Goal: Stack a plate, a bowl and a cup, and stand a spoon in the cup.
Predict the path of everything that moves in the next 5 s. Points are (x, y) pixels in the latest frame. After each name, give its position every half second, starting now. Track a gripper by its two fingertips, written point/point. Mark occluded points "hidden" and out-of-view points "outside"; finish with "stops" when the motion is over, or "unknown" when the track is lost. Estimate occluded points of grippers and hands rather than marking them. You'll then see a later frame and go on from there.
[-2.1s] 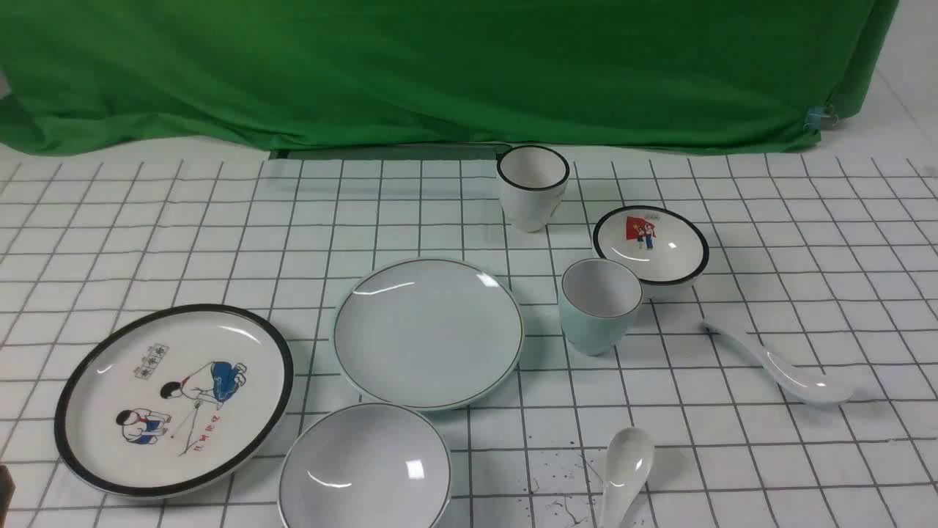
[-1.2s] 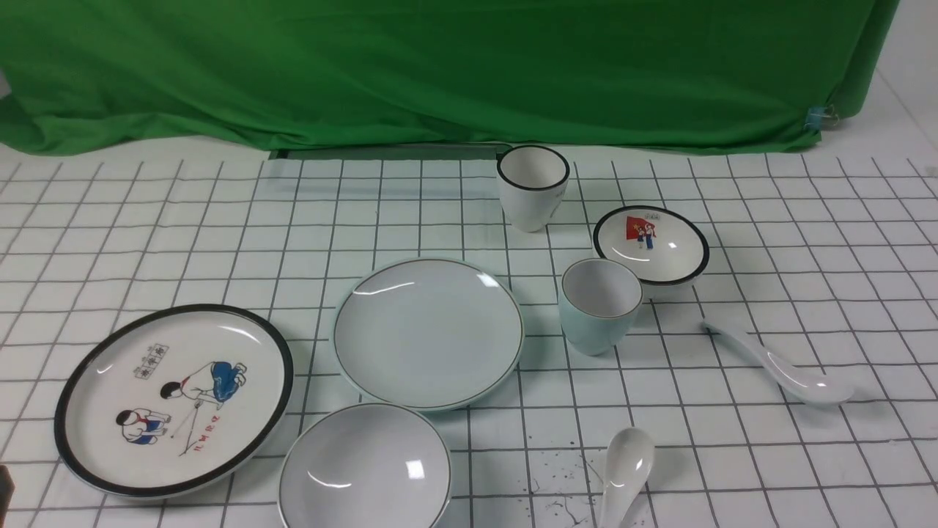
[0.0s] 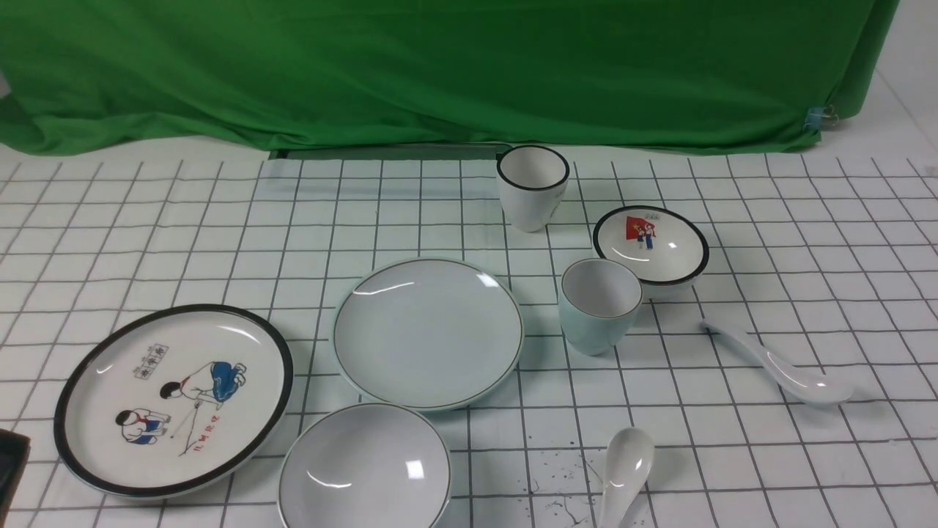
pale blue bowl: (365, 474) (365, 474) (365, 474) (365, 474) (373, 447) (398, 378) (425, 313) stops
robot's left gripper: outside outside (73, 427)/(74, 428) (277, 444)/(327, 457) (320, 457)/(338, 460) (346, 283)/(350, 284) (384, 286)/(387, 287) (359, 264)/(389, 269) (227, 77)/(250, 82) (181, 312)/(181, 312) (183, 304)/(183, 304)
robot's right gripper: outside outside (935, 386)/(937, 385) (789, 490)/(790, 489) (779, 470)/(780, 468) (775, 462)/(777, 460) (768, 441)/(769, 439) (747, 384)/(756, 374) (681, 256)/(721, 231) (611, 291)/(654, 268) (607, 306)/(625, 297)

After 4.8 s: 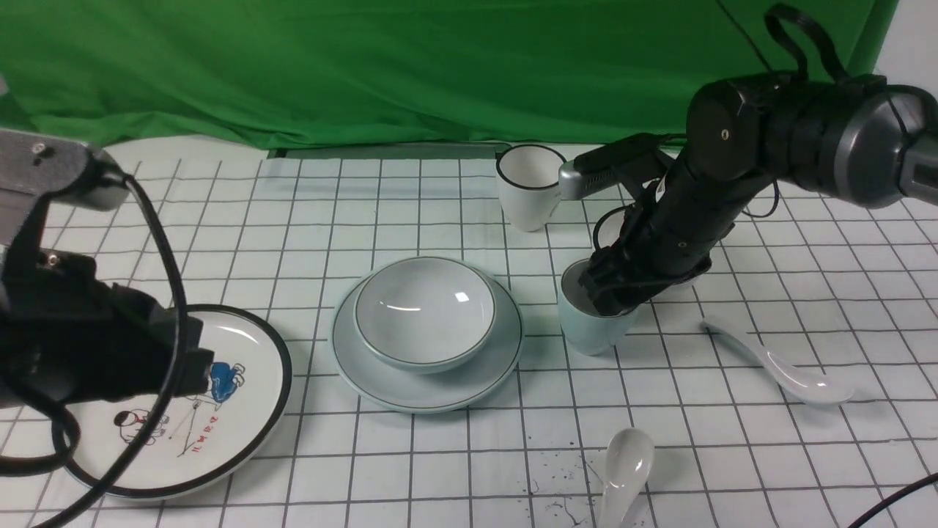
pale blue cup: (599, 305) (602, 302) (534, 299) (466, 296) (425, 294) stops
pale blue ceramic spoon: (783, 367) (783, 367) (783, 367) (783, 367) (783, 367) (783, 367) (783, 367) (787, 378) (637, 231) (446, 180) (406, 206)
robot's left gripper: (182, 317)/(182, 317) (182, 307)/(182, 307) (181, 298)/(181, 298) (163, 294)/(163, 294) (161, 290)/(161, 290) (161, 290)/(161, 290) (161, 290)/(161, 290) (160, 290)/(160, 290) (160, 272)/(160, 272) (151, 233)/(151, 233) (148, 229)/(148, 229)
robot's right gripper: (597, 312)/(637, 292) (615, 292)/(622, 289) (472, 217)/(479, 211) (447, 280)/(454, 275) (462, 253)/(505, 214) (707, 278)/(748, 239) (710, 362)/(740, 322) (716, 355)/(725, 344) (612, 198)/(625, 186) (391, 112)/(409, 102) (361, 184)/(379, 174)

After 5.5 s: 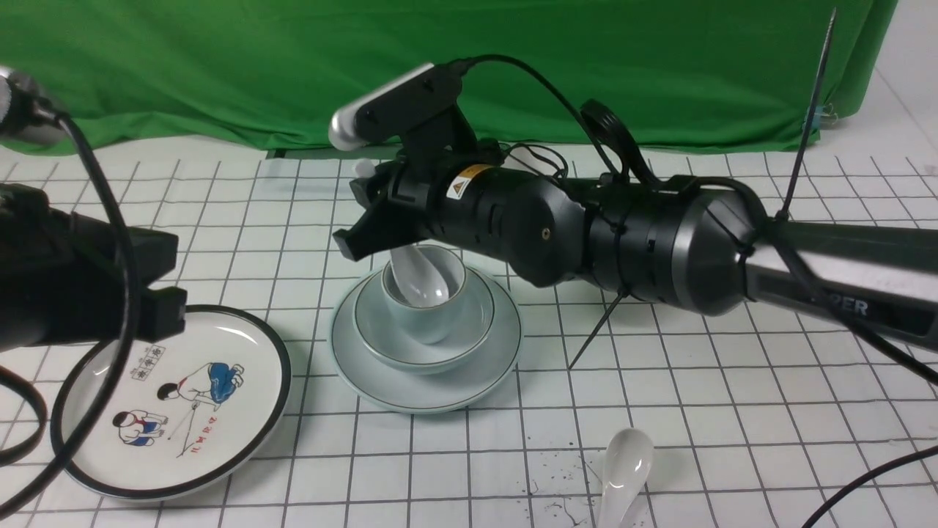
robot's left gripper: (146, 228)/(146, 228) (137, 237)/(137, 237) outside outside outside outside outside outside outside outside outside
robot's right gripper: (359, 191)/(381, 178) (362, 168)/(380, 154) (675, 53)/(676, 52) outside outside outside outside outside outside stops

